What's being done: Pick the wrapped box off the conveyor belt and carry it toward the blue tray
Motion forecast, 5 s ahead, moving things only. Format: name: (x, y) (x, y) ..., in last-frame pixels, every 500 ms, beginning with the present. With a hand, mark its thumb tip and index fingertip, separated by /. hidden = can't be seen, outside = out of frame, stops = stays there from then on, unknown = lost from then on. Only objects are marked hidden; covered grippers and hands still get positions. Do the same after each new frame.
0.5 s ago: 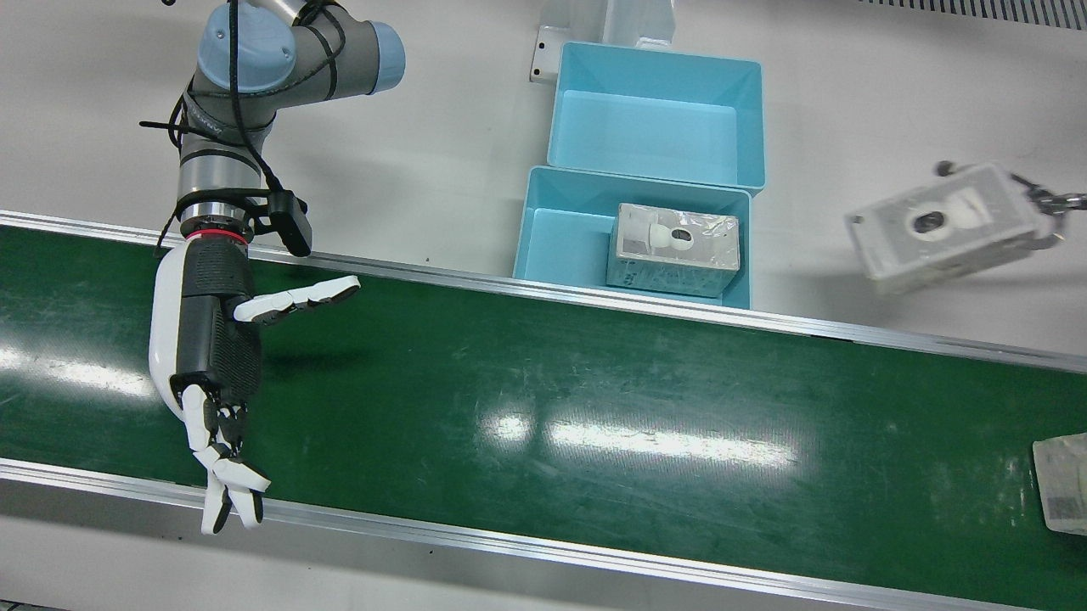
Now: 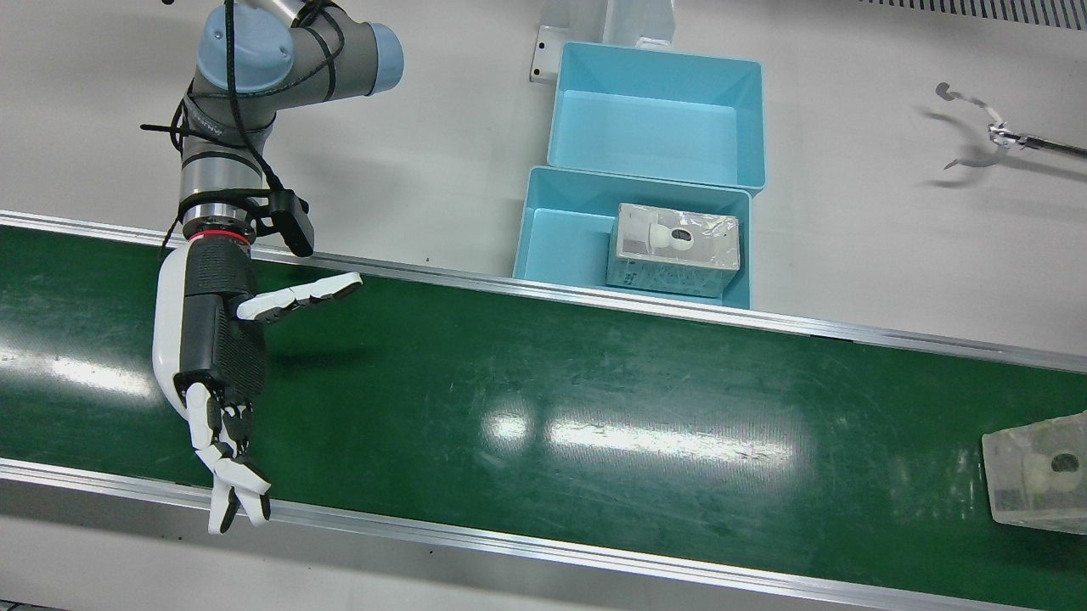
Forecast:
plastic-wrapped white box: (1062, 474) (1029, 464) (997, 455) (962, 445) (906, 437) (852, 430) (795, 422) (737, 413) (679, 404) (620, 395) (562, 387)
metal grabber tool: (1009, 137) (1002, 143) (995, 149) stops
white five-fingered robot hand: (360, 278)/(268, 489) (381, 284)/(298, 485) (402, 290)/(328, 482) (418, 295)/(351, 479) (405, 294)/(333, 483) (397, 294)/(322, 486) (400, 293)/(328, 485) (414, 291)/(348, 480) (429, 289)/(368, 475) (434, 285)/(374, 472) (432, 280)/(372, 469)

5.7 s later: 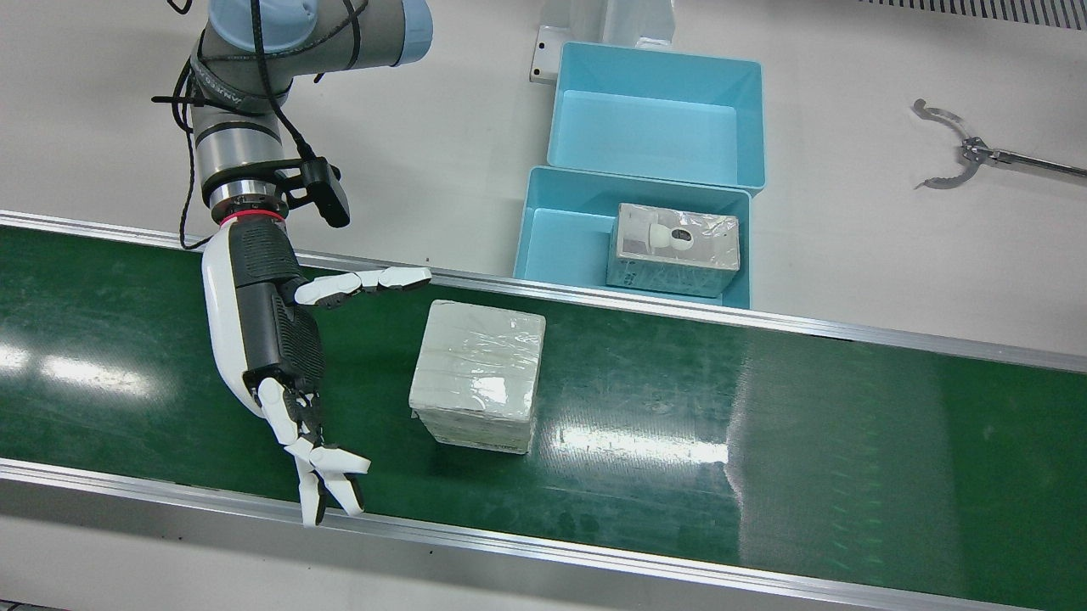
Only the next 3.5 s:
plastic-wrapped white box: (479, 375) (421, 372) (464, 330) (510, 288) (555, 246) (608, 250) (661, 259) (714, 267)
white five-fingered robot hand: (430, 273)/(369, 465) (435, 300)/(382, 425) (460, 261)/(432, 374) (485, 220)/(482, 323) (511, 180)/(533, 272) (572, 162)/(600, 271) (635, 146)/(670, 275) (699, 130)/(739, 278)

